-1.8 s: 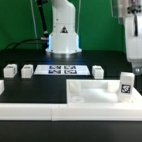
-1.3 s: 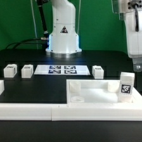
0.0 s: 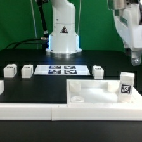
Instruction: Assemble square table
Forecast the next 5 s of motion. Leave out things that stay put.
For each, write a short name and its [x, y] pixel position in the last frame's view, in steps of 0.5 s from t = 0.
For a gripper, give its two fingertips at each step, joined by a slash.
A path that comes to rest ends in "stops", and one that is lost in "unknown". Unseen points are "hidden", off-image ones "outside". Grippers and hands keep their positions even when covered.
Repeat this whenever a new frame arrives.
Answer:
gripper: [129, 55]/[136, 63] [120, 52]/[135, 58] [115, 59]/[136, 62] [104, 67]/[126, 69] [102, 68]/[124, 68] [91, 65]/[111, 65] [91, 65]/[110, 64] [90, 68]/[109, 68] [90, 69]/[109, 69] [90, 70]/[109, 70] [89, 71]/[107, 73]

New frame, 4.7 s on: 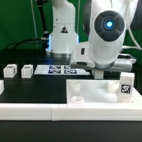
white table leg: [98, 72] [98, 72] [97, 72] [96, 70] [83, 58] [77, 56] [73, 55] [69, 56] [70, 59] [73, 67] [75, 73]
gripper: [89, 71]/[107, 72] [90, 71]/[106, 73] [94, 72]/[102, 72] [94, 72]/[102, 72] [80, 57]/[88, 57] [74, 58]/[83, 58] [65, 55]/[76, 55] [63, 55]/[74, 55] [66, 61]/[79, 61] [67, 59]/[80, 59] [71, 71]/[84, 72]

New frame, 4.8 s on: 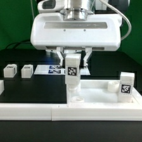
white table leg: [73, 71] [79, 76] [80, 80] [79, 82] [79, 83] [78, 83] [77, 83] [77, 83] [77, 83] [77, 83] [78, 84]
gripper: [67, 66]/[80, 67] [76, 75]/[89, 75] [76, 75]/[89, 75] [72, 77]/[85, 78] [74, 80]/[87, 81] [74, 81]/[87, 81] [67, 80]/[94, 82] [66, 80]/[94, 82] [64, 78]/[92, 79] [59, 66]/[87, 65] [63, 74]/[89, 73]

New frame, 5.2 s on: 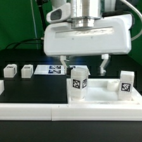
white table leg: [79, 84] [79, 84] [77, 84] [77, 84] [76, 84] [77, 84] [77, 84] [77, 85] [78, 85] stops
gripper: [69, 74]/[96, 75] [65, 71]/[91, 71] [61, 73]/[87, 73] [63, 77]/[89, 78] [66, 79]/[87, 80] [71, 79]/[82, 80] [71, 79]/[81, 80] [82, 78]/[84, 82] [82, 78]/[84, 84] [74, 79]/[96, 82] [68, 84]/[95, 84]

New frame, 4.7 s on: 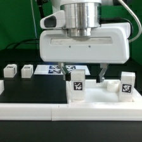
gripper: [70, 80]/[97, 82] [74, 84]/[87, 84] [75, 84]/[85, 86] [80, 84]/[84, 88] [80, 84]/[82, 89] [74, 83]/[90, 89] [67, 83]/[94, 83] [72, 83]/[86, 84] [75, 82]/[84, 84] [77, 81]/[79, 86] [79, 79]/[80, 88]

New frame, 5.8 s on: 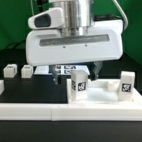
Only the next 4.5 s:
white table leg: [79, 86] [78, 86] [74, 86] [76, 86] [78, 87] stops
white table leg: [127, 87] [126, 87] [123, 87] [125, 87] [126, 88] stops
white square tabletop: [101, 93] [101, 93] [98, 93] [100, 93] [101, 93] stops
gripper: [62, 82]/[91, 80] [62, 84]/[88, 79] [69, 82]/[81, 81] [70, 83]/[83, 83] [72, 81]/[79, 85] [76, 80]/[75, 84] [77, 79]/[73, 84] [78, 78]/[74, 84] [77, 76]/[84, 87] [67, 80]/[88, 87]

